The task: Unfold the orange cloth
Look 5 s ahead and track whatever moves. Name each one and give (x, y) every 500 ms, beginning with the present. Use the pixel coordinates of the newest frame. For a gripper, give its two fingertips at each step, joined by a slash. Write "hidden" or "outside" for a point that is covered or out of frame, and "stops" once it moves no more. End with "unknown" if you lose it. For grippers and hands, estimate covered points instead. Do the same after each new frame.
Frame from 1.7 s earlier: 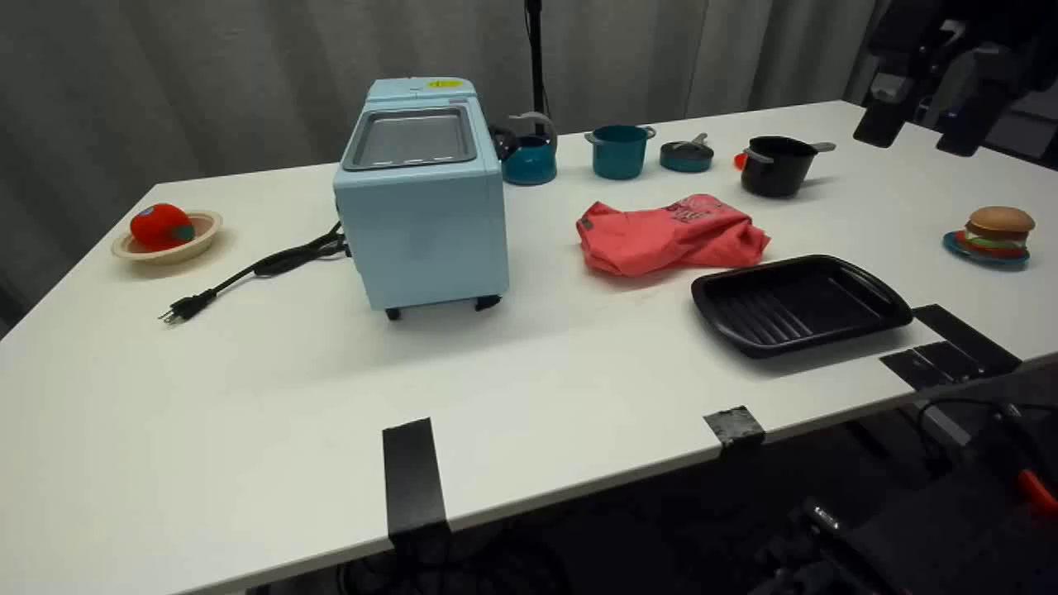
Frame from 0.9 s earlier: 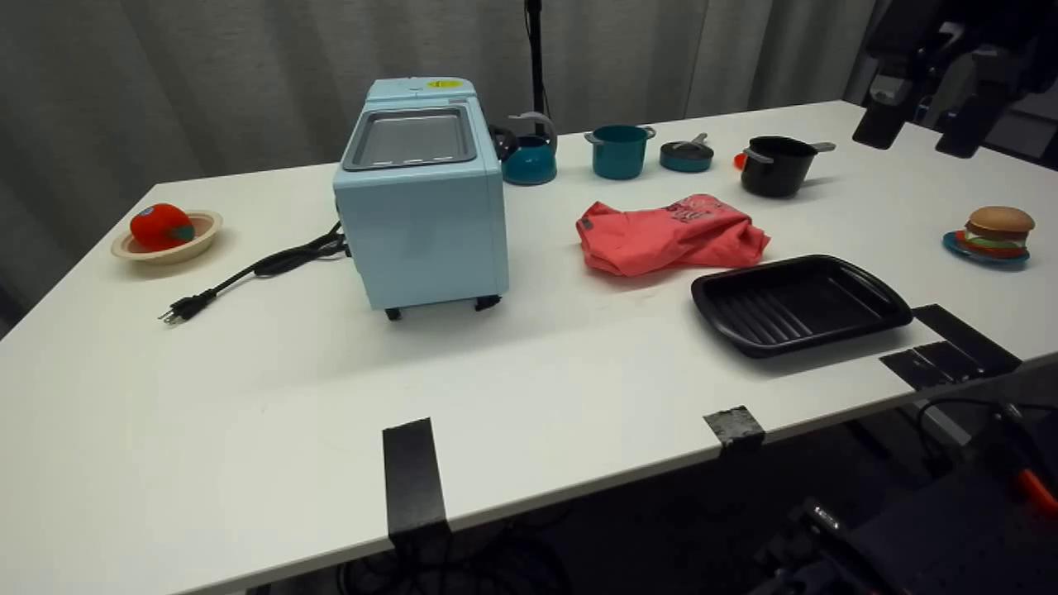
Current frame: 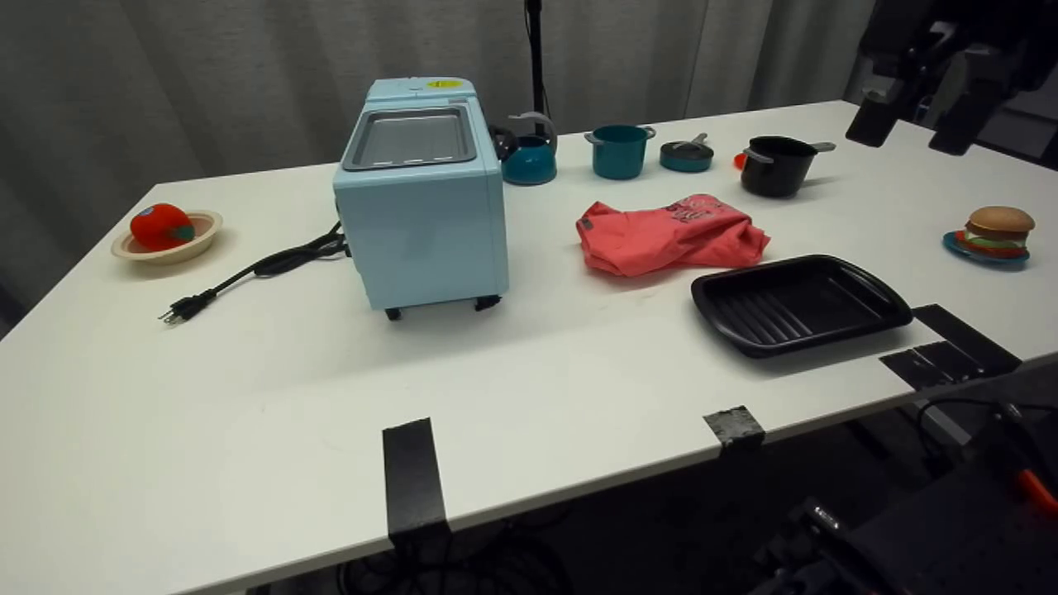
gripper: (949, 149)/(873, 143) (861, 122)/(787, 116) (759, 152)/(694, 154) (703, 176)/(645, 184) (696, 176)/(640, 183) (682, 190)/(626, 198) (646, 224)/(594, 234) (629, 238)/(580, 247) (619, 253)/(581, 260) (602, 259)/(593, 260) (593, 248)/(591, 248)

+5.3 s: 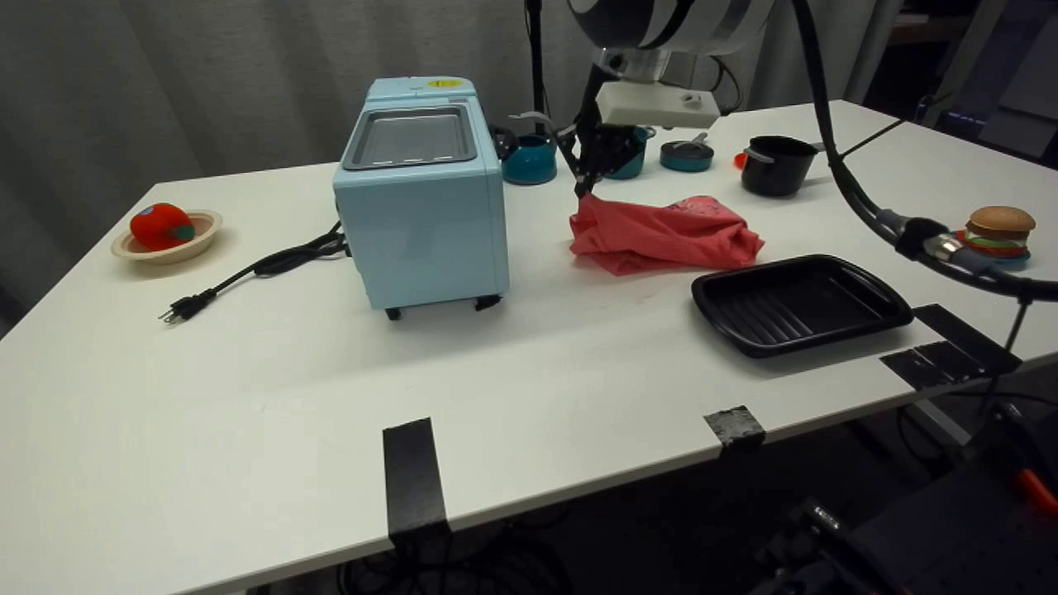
orange cloth: (665, 235) (661, 211) (694, 187) (745, 185) (790, 209) (789, 229) stops
gripper: (582, 195)/(580, 195) (635, 105)/(633, 105) (749, 50)/(747, 49) (892, 60)/(890, 58) (988, 76)/(969, 67) (987, 85)/(932, 58) (897, 80)/(839, 50) (784, 104)/(731, 77) (730, 147)/(682, 126) (712, 183)/(665, 167) (698, 222)/(651, 210)

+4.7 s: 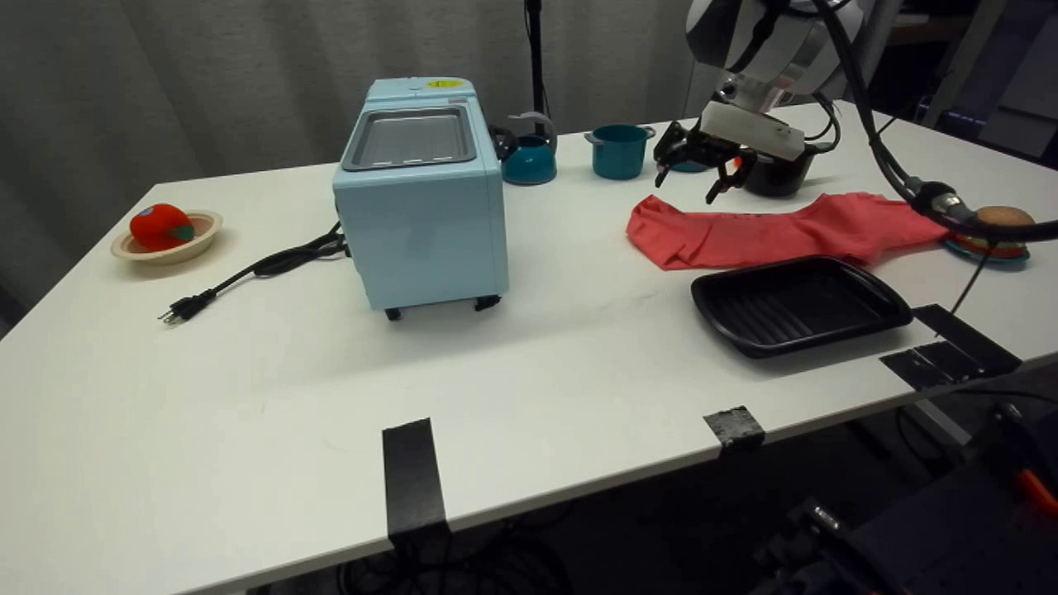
orange cloth: (789, 233) (783, 235) (751, 233) (723, 231) (711, 229) stops
gripper: (706, 201)/(659, 187) (687, 233)/(640, 223) (654, 236)/(608, 231) (620, 234)/(574, 231) (600, 225)/(556, 223) (594, 216)/(551, 214) (597, 209)/(552, 207) (606, 227)/(561, 225) (607, 231)/(573, 231) (613, 224)/(579, 223) (603, 222)/(596, 222)

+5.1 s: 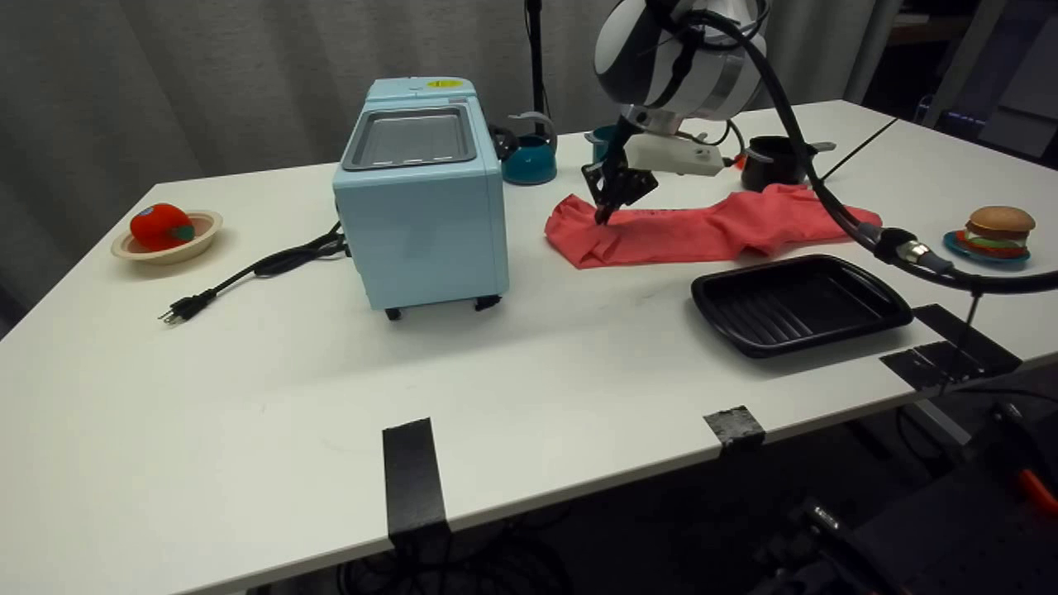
orange cloth: (711, 228) (708, 225) (704, 221) (712, 207) (729, 198) (739, 203) (741, 216) (743, 229) (743, 242) (742, 256) (741, 269)
gripper: (602, 222)/(598, 222) (595, 213)/(593, 213) (598, 148)/(597, 148) (670, 65)/(669, 65) (798, 5)/(796, 4) (873, 16)/(871, 15) (810, 85)/(808, 84) (738, 155)/(736, 154) (707, 219)/(705, 219) (718, 223)/(683, 224) (753, 155)/(689, 142)

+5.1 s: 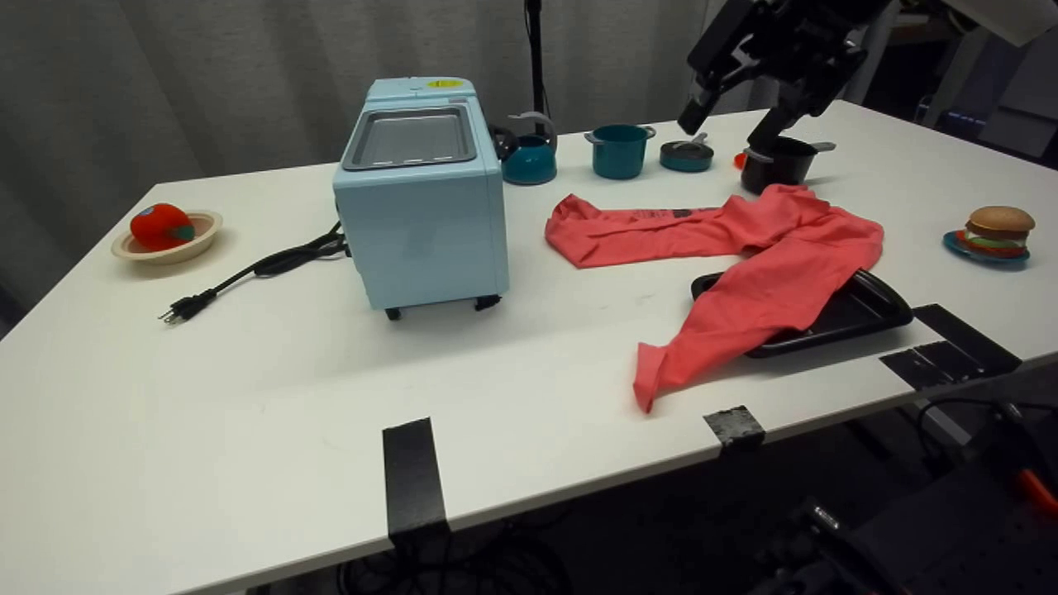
gripper: (754, 146)/(691, 130) (745, 112)/(686, 93) (700, 152)/(646, 139) (652, 198)/(602, 191) (614, 225)/(566, 222) (596, 248)/(552, 247) (583, 250)/(563, 250) (573, 245)/(571, 245) (571, 180)/(569, 180) (590, 127)/(587, 127) (623, 137)/(621, 137)

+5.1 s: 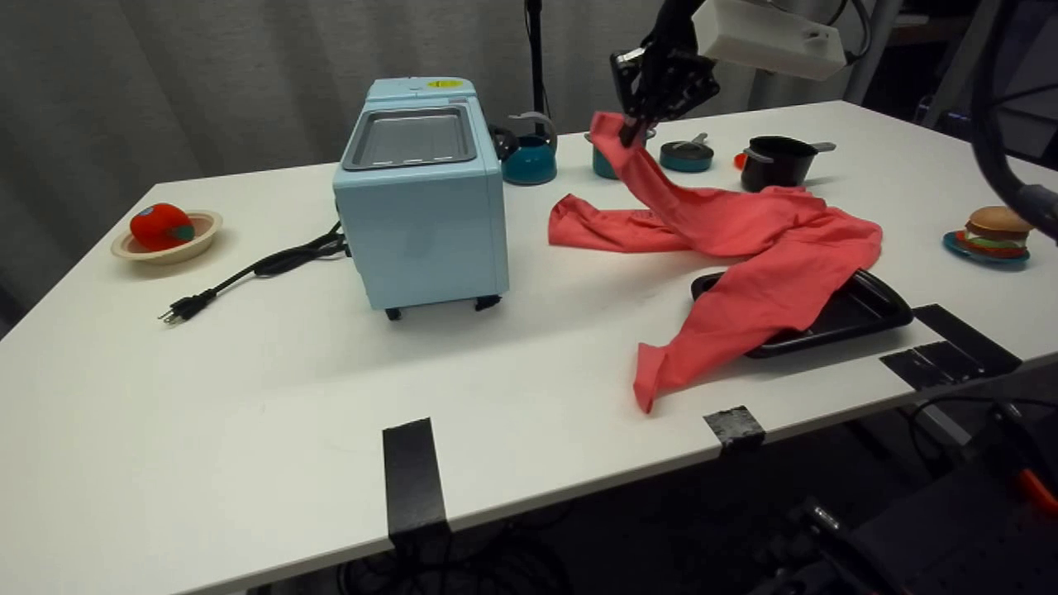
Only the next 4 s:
orange cloth: (736, 256) (738, 259) (741, 265) (745, 275) (744, 285) (742, 301) stops
gripper: (628, 141)/(626, 141) (658, 182)/(655, 182) (686, 196)/(683, 195) (753, 247)/(749, 247) (777, 255)/(764, 253) (791, 243)/(738, 231) (793, 137)/(726, 114) (830, 29)/(761, 4) outside

